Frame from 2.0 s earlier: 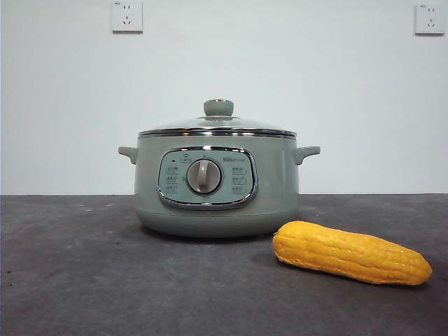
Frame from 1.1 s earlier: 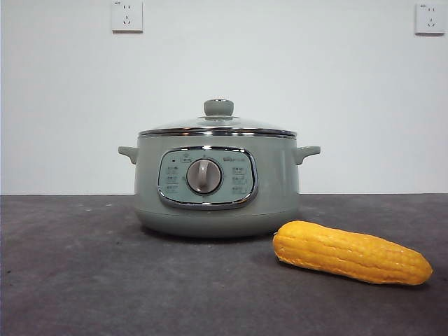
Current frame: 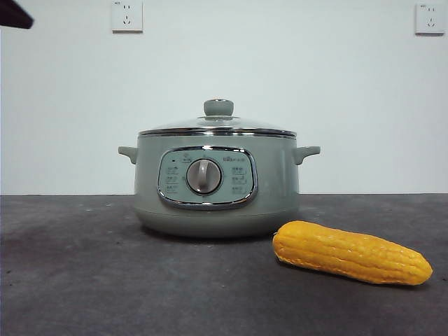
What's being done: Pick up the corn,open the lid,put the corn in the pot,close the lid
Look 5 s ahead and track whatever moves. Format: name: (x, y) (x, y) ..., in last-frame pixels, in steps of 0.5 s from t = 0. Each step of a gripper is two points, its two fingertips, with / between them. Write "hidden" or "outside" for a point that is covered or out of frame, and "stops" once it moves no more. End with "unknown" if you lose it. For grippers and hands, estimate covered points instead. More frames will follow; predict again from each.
yellow corn cob: (352, 253) (352, 253) (352, 253) (352, 253) (350, 255) (377, 113) (393, 65) (398, 63) (398, 63) (398, 63) (380, 51)
glass lid with knob: (218, 123) (218, 123) (218, 123) (218, 123) (218, 123) (218, 123) (218, 123) (218, 123) (218, 123) (218, 123) (204, 98)
left gripper: (31, 24)/(0, 20) (48, 38)/(0, 32) (40, 82)/(0, 76) (40, 87)/(0, 81) (38, 89)/(0, 83) (102, 28)/(96, 15) (166, 53)/(194, 37) (194, 91)/(237, 76) (199, 112)/(242, 106) (206, 115)/(237, 113) (195, 85)/(221, 84)
right gripper: outside (426, 63)/(447, 89) (338, 150)/(405, 173) (298, 248)/(355, 241) (318, 264)/(346, 251) (342, 118)/(377, 108) (357, 70)/(394, 61) (363, 69)/(399, 60) (363, 69)/(399, 60) (363, 69)/(399, 60) (344, 55)/(382, 47)

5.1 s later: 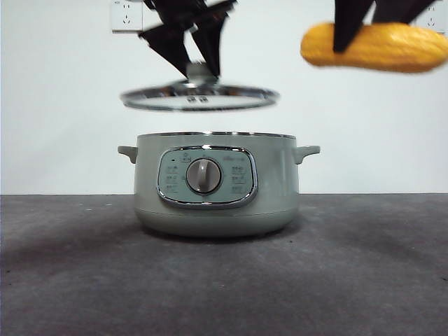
yellow corn cob: (376, 48) (264, 56) (220, 120) hidden hidden hidden hidden hidden hidden hidden hidden
glass lid with knob: (200, 92) (109, 83) (56, 86) (34, 86) (34, 86) (43, 87) (93, 86) (163, 78) (197, 90) (212, 115) (217, 119)
left gripper: (191, 77)/(217, 76) (104, 67)/(130, 69) (50, 70)/(76, 74) (27, 71)/(54, 74) (27, 71)/(55, 74) (35, 71)/(63, 75) (85, 67)/(112, 71) (152, 58)/(180, 58) (185, 74)/(214, 73) (202, 105)/(230, 105) (207, 110)/(235, 110)
right gripper: (339, 51)/(378, 43) (243, 58)/(276, 51) (202, 132)/(227, 127) (199, 168)/(224, 166) (198, 173)/(228, 172) (199, 134)/(243, 140) (240, 67)/(299, 44) (325, 70)/(406, 54) outside outside outside

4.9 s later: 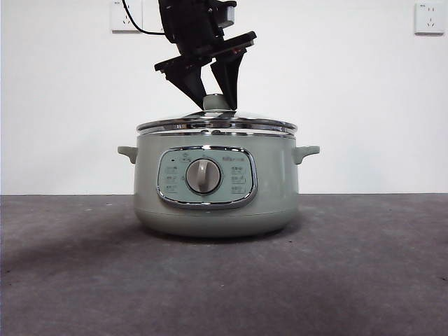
left gripper: (206, 109)/(234, 109) (208, 113)/(235, 112) (206, 114)/(234, 115) (204, 102)/(238, 100) (201, 85)/(244, 77) outside outside outside outside outside outside

